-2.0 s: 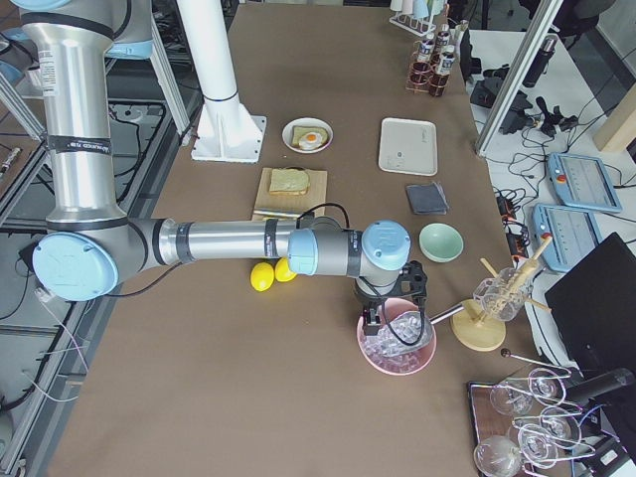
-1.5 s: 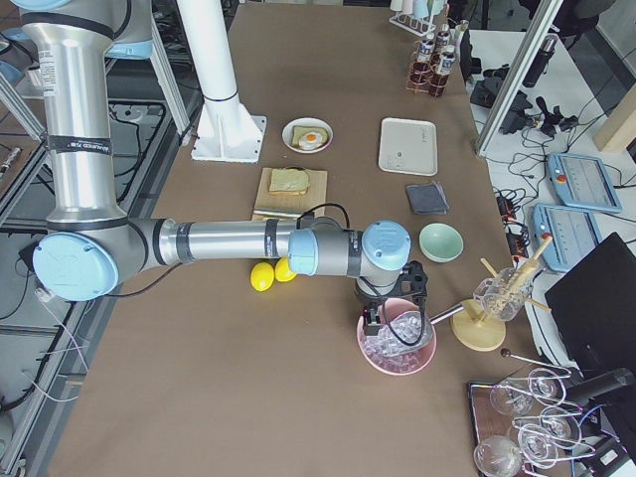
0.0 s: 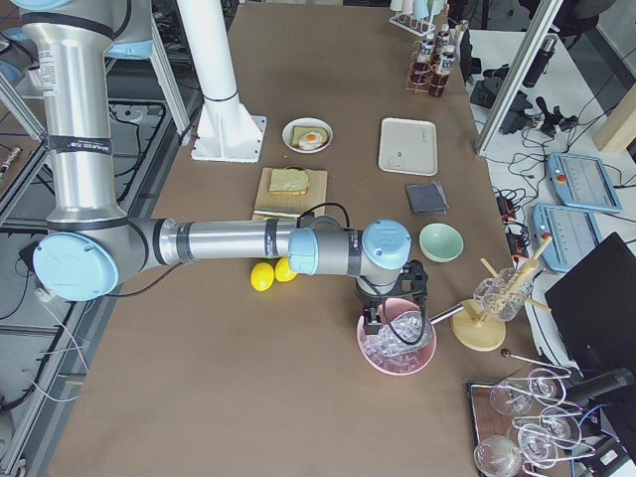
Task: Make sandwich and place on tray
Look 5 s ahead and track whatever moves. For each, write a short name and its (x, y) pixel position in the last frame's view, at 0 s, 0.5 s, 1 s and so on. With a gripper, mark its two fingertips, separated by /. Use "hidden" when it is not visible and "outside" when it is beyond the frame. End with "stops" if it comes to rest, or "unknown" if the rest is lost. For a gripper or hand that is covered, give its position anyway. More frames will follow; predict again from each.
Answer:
robot's right gripper: (364, 291)/(367, 326) (364, 290)/(368, 325) (365, 289)/(369, 324) (366, 290)/(371, 325) (366, 291)/(370, 327) (365, 292)/(369, 327) (362, 292)/(366, 327) (360, 291)/(365, 326) (363, 289)/(367, 324) (365, 285)/(370, 320) (370, 270)/(376, 304)

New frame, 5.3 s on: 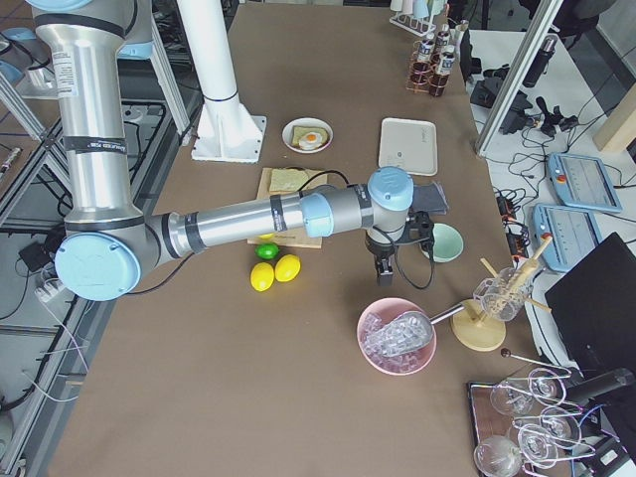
robot's left gripper: outside/(364, 2) (363, 11)/(365, 16) (359, 39)/(363, 44) (352, 51)/(356, 56) stops
robot's right gripper: (376, 249)/(381, 281) (376, 204)/(380, 232) (361, 178)/(363, 204) (340, 166)/(340, 191) (313, 165)/(313, 188) (299, 173)/(300, 195) (297, 180)/(298, 200) (295, 182)/(296, 200) (294, 184)/(294, 197) (295, 189)/(295, 192) (303, 177)/(302, 180)

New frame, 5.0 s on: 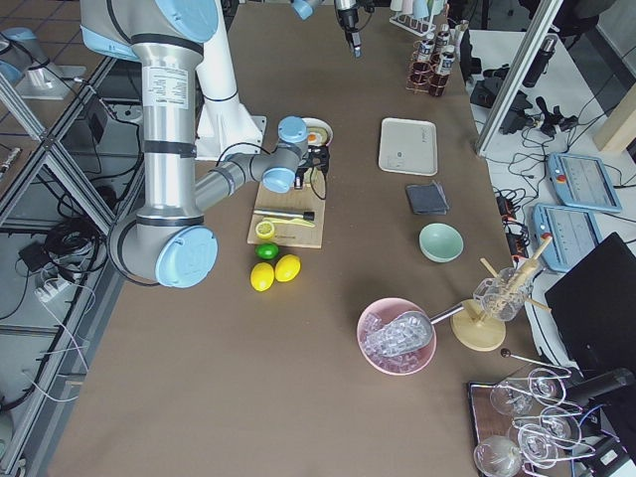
plain bread slice: (295, 175) (309, 156) (310, 147) (310, 140) (309, 134) (309, 134) (309, 134) (309, 134) (309, 134) hidden hidden
robot's left gripper: (352, 52)/(357, 57) (352, 53)/(357, 57) (353, 53)/(358, 58) (353, 53)/(358, 59) (352, 55)/(357, 60) (352, 56)/(357, 61) (352, 59)/(356, 64) (338, 77)/(343, 83) (316, 97)/(320, 103) (310, 110)/(313, 116) (309, 115)/(312, 121)
robot's right gripper: (302, 178)/(302, 181) (311, 157)/(311, 159) (317, 136)/(317, 138) (313, 135)/(314, 136) (312, 140)/(312, 141) (313, 136)/(314, 143) (319, 123)/(320, 142) (335, 127)/(334, 147) (345, 135)/(345, 157) (350, 143)/(350, 165) (350, 145)/(349, 167)

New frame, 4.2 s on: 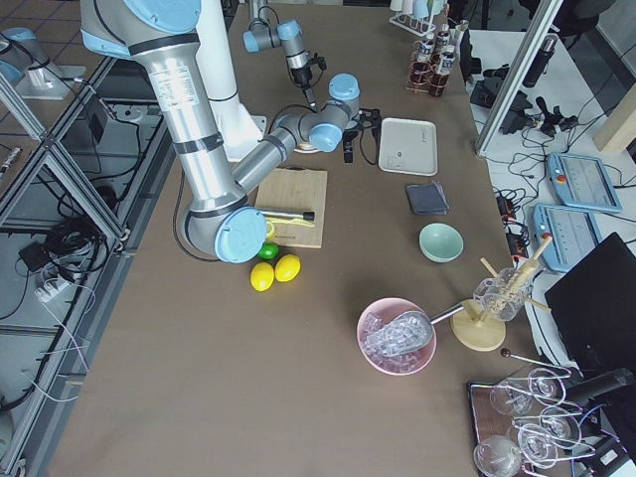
plain bread slice: (309, 134) hidden hidden hidden hidden hidden (395, 120) (405, 129) (412, 136) stops
round white plate: (307, 135) (307, 135) (307, 135) (307, 135) (312, 131) (337, 118) (384, 123) (402, 132) (409, 137) stops
bread slice with fried egg: (309, 137) (309, 137) (309, 137) (309, 137) hidden hidden (394, 125) (404, 134) (411, 140) stops
robot's left gripper: (311, 104)/(314, 110) (310, 113)/(313, 119) (308, 117)/(310, 122) (307, 121)/(307, 122) (308, 115)/(309, 115) (331, 105)/(331, 105) (370, 108)/(371, 109) (389, 122)/(390, 122) (394, 126)/(395, 126) (392, 119)/(402, 122) (379, 99)/(390, 104)

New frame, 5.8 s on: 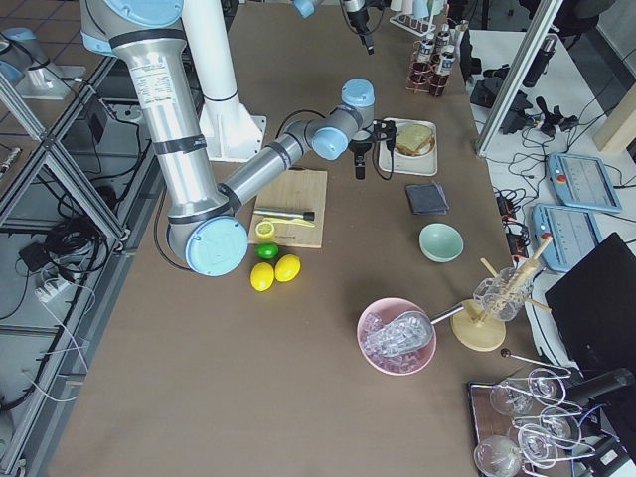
robot's left gripper: (368, 33)/(372, 44) outside outside outside outside stops
robot's right gripper: (363, 162)/(364, 184) (369, 210)/(377, 234) (361, 268)/(370, 299) (351, 289)/(357, 323) (350, 290)/(356, 325) (348, 292)/(353, 327) stops

